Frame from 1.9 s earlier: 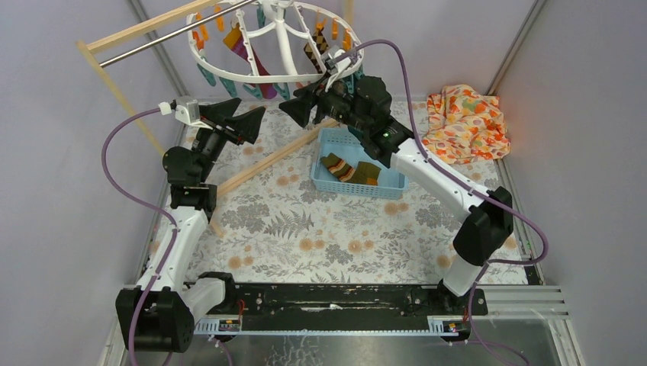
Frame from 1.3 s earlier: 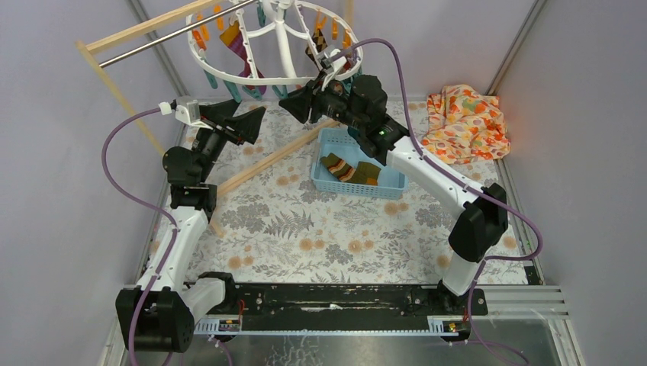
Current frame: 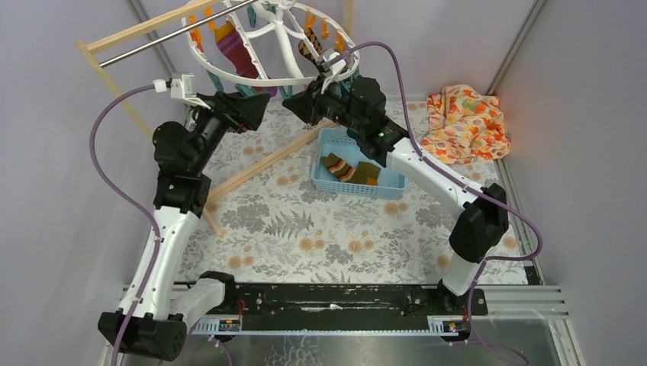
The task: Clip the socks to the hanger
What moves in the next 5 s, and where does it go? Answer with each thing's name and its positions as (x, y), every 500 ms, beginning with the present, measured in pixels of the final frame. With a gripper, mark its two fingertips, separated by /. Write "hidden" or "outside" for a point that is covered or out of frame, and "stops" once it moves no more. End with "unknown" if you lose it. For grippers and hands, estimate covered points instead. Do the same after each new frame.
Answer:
maroon sock with mustard cuff: (239, 56) (241, 59) (242, 58) (242, 58) (245, 56) (246, 55) (246, 52) (245, 51) (237, 53) (222, 58) (219, 56)
brown and yellow checkered sock: (311, 48) (313, 50) (315, 46) (319, 51) (322, 56) (322, 58) (323, 58) (323, 58) (315, 58) (298, 59) (296, 64)
robot's left gripper: (245, 91)/(268, 92) (262, 100)/(284, 99) (265, 102)/(286, 102) (274, 95)/(294, 93) (280, 88)/(299, 89) (284, 86)/(302, 88) (283, 81)/(302, 86) (288, 79)/(301, 82) (294, 80)/(295, 81) stops
robot's right gripper: (284, 102)/(287, 100) (285, 102)/(288, 100) (286, 103)/(288, 100) (287, 102)/(289, 99) (289, 99)/(291, 96) (290, 98)/(293, 96) (289, 99)/(292, 97) (289, 99)/(292, 97) (289, 100)/(291, 98) (285, 102)/(293, 95) (292, 121)/(310, 104)

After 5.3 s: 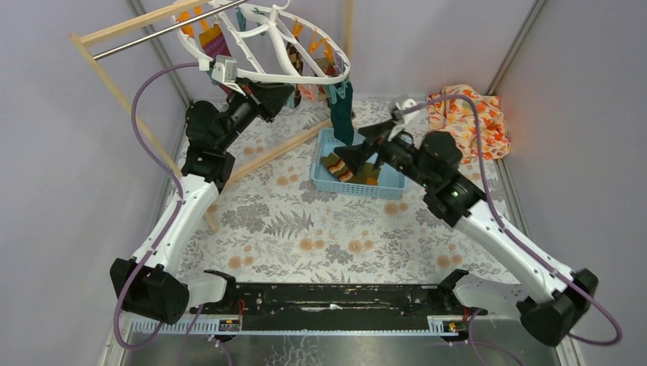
white round clip hanger: (263, 42) (255, 48) (254, 48) (258, 45) (262, 42) (263, 41) (265, 38) (270, 32) (270, 30) stops
olive sock with orange stripes: (350, 170) (350, 170) (350, 170) (350, 170) (350, 170) (350, 170) (350, 170) (350, 170) (361, 164) (377, 155) (383, 155)
maroon sock with mustard cuff: (217, 55) (218, 61) (220, 61) (224, 59) (232, 58) (232, 58) (237, 54) (252, 47) (253, 45) (250, 48) (249, 51)
brown and yellow checkered sock: (294, 67) (296, 70) (296, 64) (302, 60) (308, 53) (310, 49) (314, 45) (324, 38) stops
robot's left gripper: (289, 84)/(290, 84) (284, 96)/(285, 96) (284, 94)/(285, 95) (282, 93)/(283, 93) (277, 92)/(279, 92) (276, 92)/(278, 92) (275, 93)/(277, 93) (274, 98)/(275, 98) stops
robot's right gripper: (335, 147)/(358, 129) (355, 150)/(380, 147) (344, 136)/(369, 134) (353, 151)/(377, 149) (360, 171)/(375, 170) (369, 156)/(369, 156) (359, 150)/(382, 148) (365, 170)/(377, 168) (379, 160)/(379, 160) (392, 133)/(392, 133) (388, 129)/(388, 129)

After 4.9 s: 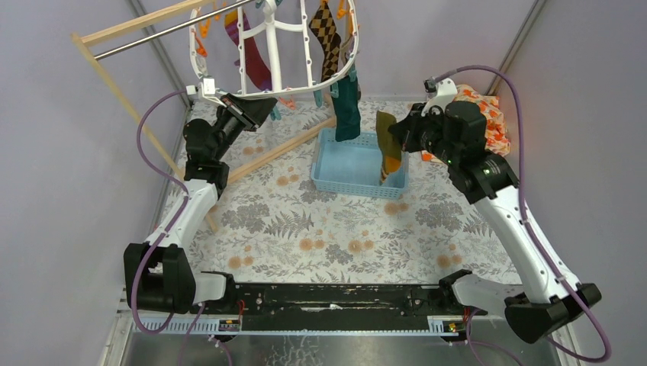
olive sock with orange stripes: (389, 146) (364, 185) (370, 182) (375, 179) (375, 185) stops
robot's right gripper: (392, 128)/(392, 128) (368, 156)/(368, 156) (363, 153)/(363, 153) (375, 154)/(375, 154) (380, 138)/(403, 137) (371, 181)/(392, 180) (366, 211)/(386, 209) (360, 213)/(377, 207) (356, 209)/(370, 204) (362, 206)/(362, 206) (362, 187)/(362, 187)

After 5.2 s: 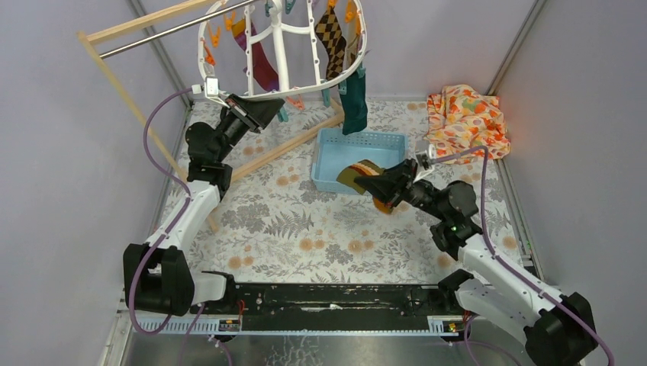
white round clip hanger: (282, 35) (287, 41) (291, 47) (294, 51) (296, 50) (296, 50) (296, 51) (296, 52) (295, 53) (287, 56) (285, 56)
olive sock with orange stripes: (370, 183) (349, 171) (329, 152) (317, 138) (316, 133) (315, 137) (313, 136) (309, 133) (309, 133) (309, 130) (311, 135)
dark green sock: (354, 101) (357, 98) (361, 95) (365, 92) (366, 89) (367, 94) (368, 95) (369, 95) (368, 95) (366, 93) (363, 91)
maroon sock with mustard cuff: (258, 55) (263, 63) (270, 73) (278, 76) (278, 71) (279, 73) (279, 74) (277, 74) (279, 78) (270, 92) (267, 85)
brown and yellow checkered sock: (331, 43) (335, 48) (340, 53) (341, 56) (344, 56) (344, 54) (345, 55) (348, 58) (353, 60) (344, 71) (341, 78)
robot's left gripper: (281, 99)/(282, 99) (281, 96)/(281, 95) (279, 94)/(279, 93) (279, 93)/(279, 92) (280, 91)/(279, 89) (279, 89)/(279, 88) (279, 89)/(278, 87) (278, 89)/(277, 87) (276, 87)/(275, 86) stops
robot's right gripper: (356, 177)/(356, 177) (315, 155)/(315, 155) (300, 139)/(300, 139) (301, 125)/(301, 125) (296, 117)/(296, 117) (297, 123)/(297, 123) (294, 119)/(294, 119) (289, 115)/(289, 115) (290, 114)/(290, 114) (291, 111)/(291, 111) (299, 116)/(299, 116)

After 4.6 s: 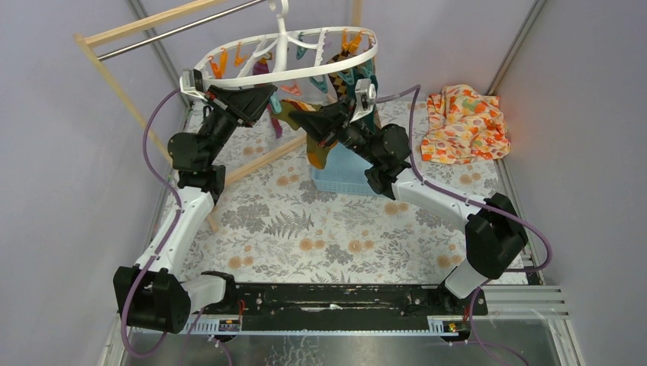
white round clip hanger: (285, 57) (285, 56) (284, 56) (283, 56) (283, 55) (283, 54) (279, 53) (266, 50) (253, 43) (243, 36) (237, 46)
olive sock with orange stripes: (308, 129) (311, 136) (307, 133) (303, 129) (302, 128) (301, 128) (296, 134) (280, 155) (272, 166) (270, 160) (249, 162)
dark green sock: (366, 93) (363, 91) (363, 93) (364, 95) (363, 95) (362, 95) (358, 97) (346, 103) (334, 100) (321, 97) (316, 121)
maroon sock with mustard cuff: (268, 95) (267, 83) (271, 88) (275, 93) (271, 89) (266, 84) (259, 78) (247, 69) (222, 59) (194, 55) (209, 64)
brown and yellow checkered sock: (342, 74) (341, 79) (341, 77) (342, 76) (340, 73) (338, 70) (332, 65) (318, 54) (297, 40) (277, 34) (287, 48)
robot's left gripper: (275, 85)/(274, 85) (273, 82)/(272, 81) (273, 82)/(271, 81) (272, 82)/(271, 81) (272, 82)/(271, 81) (273, 85)/(270, 83) (276, 89)/(268, 85) (276, 104)/(269, 98) (264, 122)/(274, 114) (270, 120)/(286, 112) (243, 126)/(264, 115)
robot's right gripper: (292, 110)/(292, 110) (299, 115)/(299, 115) (294, 110)/(294, 110) (289, 105)/(289, 105) (288, 104)/(288, 104) (286, 105)/(286, 105) (284, 107)/(285, 105) (290, 151)/(302, 134) (310, 169)/(326, 153) (309, 171)/(325, 156) (307, 174)/(322, 160)

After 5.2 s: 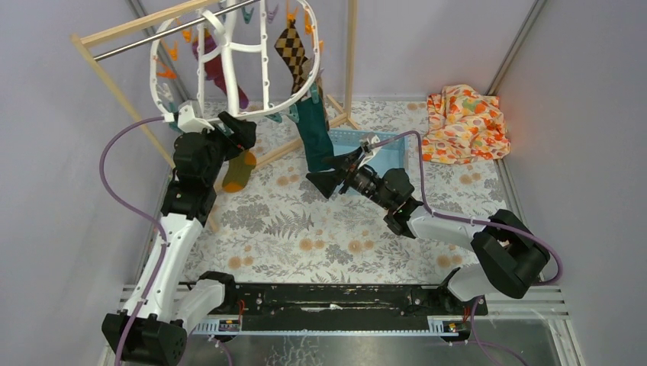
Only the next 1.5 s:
white round clip hanger: (235, 51) (228, 57) (221, 64) (215, 67)
olive sock with orange stripes: (239, 163) (237, 172) (236, 181) (210, 163)
dark green sock: (313, 131) (313, 132) (312, 133) (283, 155)
maroon sock with mustard cuff: (216, 69) (218, 70) (220, 71) (233, 76)
brown and yellow checkered sock: (292, 55) (292, 58) (292, 62) (294, 88)
robot's left gripper: (229, 134)/(253, 122) (223, 144)/(249, 132) (211, 153)/(239, 140) (204, 182)/(231, 168)

